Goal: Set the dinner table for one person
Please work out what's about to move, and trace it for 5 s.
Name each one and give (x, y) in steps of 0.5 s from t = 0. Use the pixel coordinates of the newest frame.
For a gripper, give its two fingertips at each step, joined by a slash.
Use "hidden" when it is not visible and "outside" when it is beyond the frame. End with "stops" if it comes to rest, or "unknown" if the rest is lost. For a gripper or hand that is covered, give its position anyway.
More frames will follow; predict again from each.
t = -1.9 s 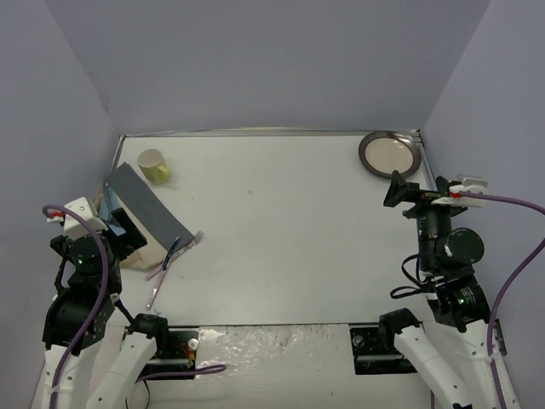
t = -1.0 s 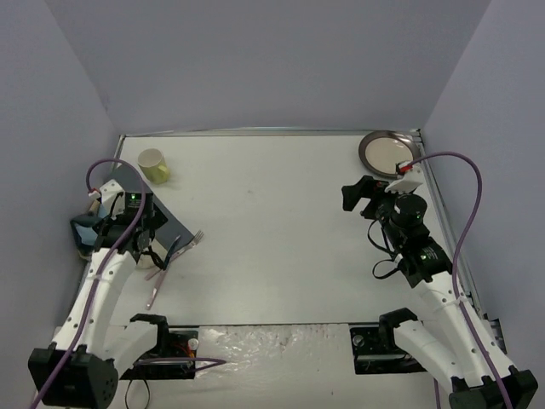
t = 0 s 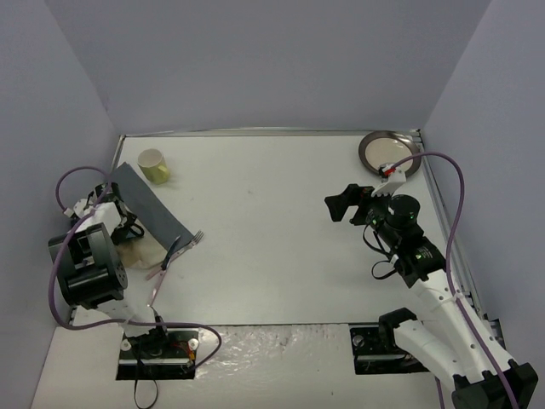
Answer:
striped cloth placemat: (135, 221) (131, 216) (102, 186) (206, 167) (275, 214) (290, 241) stops
robot's left gripper: (110, 255)/(124, 231) (116, 242)/(118, 241) (77, 185)/(79, 183) (181, 139)/(184, 139) (252, 187)/(277, 191) (233, 190)/(264, 189) (208, 258)/(237, 251) (213, 265)/(238, 258) (221, 264)/(237, 260) (228, 260)/(229, 260) (218, 244)/(219, 244)
robot's right gripper: (326, 198)/(354, 196) (327, 198)/(356, 196) (328, 198)/(357, 196) (331, 198)/(360, 197) (342, 200)/(374, 200) (320, 210)/(351, 207) (278, 223)/(302, 208) (263, 227)/(284, 212) (264, 228)/(279, 219) (286, 209)/(288, 208) (362, 183)/(364, 184)

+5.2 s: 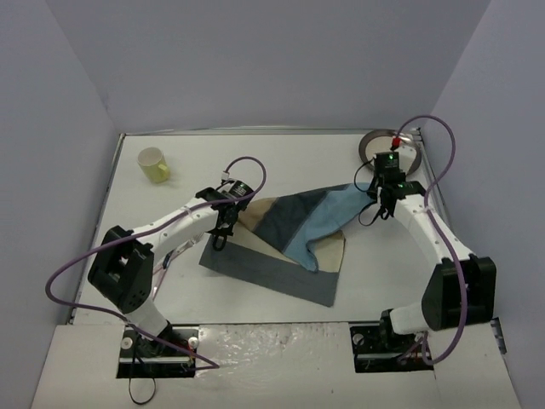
striped cloth placemat: (286, 241) (285, 244) (288, 246) (288, 246) (288, 246) (288, 245) (290, 239) (298, 227) (299, 225) stops
robot's left gripper: (213, 233)/(214, 233) (216, 206)/(218, 206) (212, 174)/(239, 182) (192, 227)/(221, 222) (210, 242)/(234, 238) (213, 244)/(234, 240) (214, 241)/(233, 238) (218, 220)/(238, 219) (220, 208)/(246, 208) (244, 234)/(269, 236) (228, 228)/(252, 228)
robot's right gripper: (378, 193)/(380, 193) (395, 220)/(398, 222) (352, 201)/(379, 207) (285, 238)/(303, 227) (276, 268)/(288, 259) (286, 261)/(287, 260) (327, 168)/(329, 167) (337, 154)/(341, 153) (339, 138)/(362, 133) (326, 188)/(350, 189) (296, 247)/(318, 244)

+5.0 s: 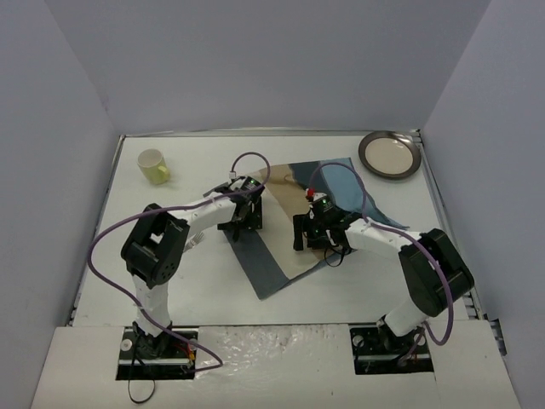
striped cloth placemat: (299, 222) (288, 217) stops
robot's left gripper: (228, 228)/(251, 228) (203, 211)/(226, 209) (233, 213)/(259, 216) (220, 254)/(245, 259) (211, 255)/(237, 257) (201, 254)/(226, 256) (200, 255)/(226, 257) (192, 260)/(219, 261) (219, 227)/(249, 229) (223, 250)/(251, 254) (222, 251)/(249, 254)
robot's right gripper: (295, 247)/(318, 244) (249, 262)/(269, 255) (295, 207)/(318, 205) (305, 252)/(326, 251) (292, 264)/(313, 263) (312, 236)/(334, 239) (347, 238)/(367, 249) (354, 222)/(373, 235) (334, 161)/(356, 167) (324, 168)/(345, 169) (323, 169)/(342, 170)

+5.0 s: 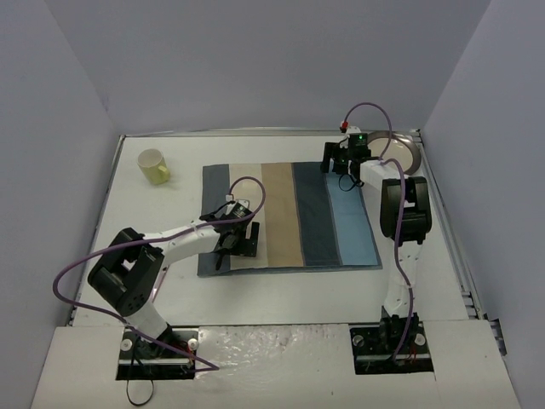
robot's left gripper: (222, 251)/(249, 254) (220, 251)/(248, 253) (216, 252)/(244, 254) (216, 253)/(244, 254) (216, 254)/(244, 255) (216, 254)/(243, 255) (215, 246)/(243, 249) (219, 193)/(248, 193) (210, 197)/(236, 196) (209, 199)/(235, 197) (209, 191)/(235, 191)
robot's right gripper: (323, 169)/(342, 169) (329, 164)/(348, 165) (339, 164)/(355, 165) (327, 177)/(343, 178) (330, 173)/(346, 174) (339, 168)/(355, 170) (343, 160)/(363, 162) (339, 209)/(360, 216) (341, 242)/(359, 252) (347, 241)/(364, 254) (349, 244)/(366, 259)

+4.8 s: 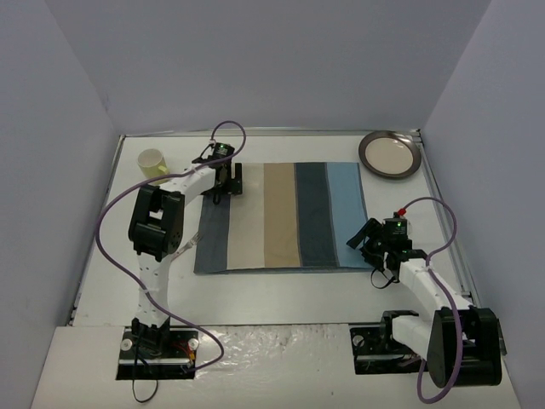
dark-rimmed plate: (389, 155) (389, 155) (389, 155) (389, 155) (389, 155) (389, 155) (389, 155) (386, 154) (383, 137) (324, 152) (293, 189)
robot's left gripper: (210, 195)/(235, 194) (208, 191)/(234, 191) (208, 176)/(236, 175) (165, 172)/(201, 170) (157, 212)/(192, 211) (149, 209)/(185, 208) stops
robot's right gripper: (349, 243)/(366, 258) (350, 246)/(368, 261) (362, 203)/(384, 222) (392, 171)/(410, 196) (396, 167)/(405, 191) (394, 162)/(399, 181) (394, 164)/(396, 175) (394, 171)/(394, 173) (391, 163)/(391, 165) (350, 156)/(350, 158) (314, 201)/(315, 203)

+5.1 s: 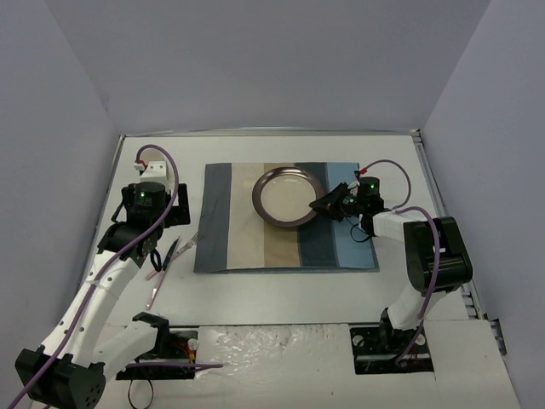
dark-rimmed plate: (289, 197) (284, 204) (283, 211) stops
yellow-green mug: (154, 166) (154, 166) (154, 166) (154, 166) (154, 166) (154, 166) (154, 166) (154, 166) (157, 164) (172, 153) (217, 168)
robot's left gripper: (146, 210)/(181, 208) (146, 210)/(181, 208) (146, 210)/(181, 208) (145, 210)/(181, 207) (144, 190)/(179, 183) (116, 166)/(145, 153) (127, 161)/(149, 156) (135, 159)/(148, 157) (144, 161)/(147, 161) (157, 151)/(159, 151) (211, 165)/(213, 165)
robot's right gripper: (311, 205)/(312, 206) (306, 212)/(307, 214) (305, 219)/(306, 220) (300, 214)/(310, 223) (321, 213)/(342, 222) (334, 193)/(362, 197) (328, 200)/(356, 201) (320, 206)/(348, 206) (313, 207)/(342, 204) (280, 210)/(306, 193) (246, 197)/(267, 173)

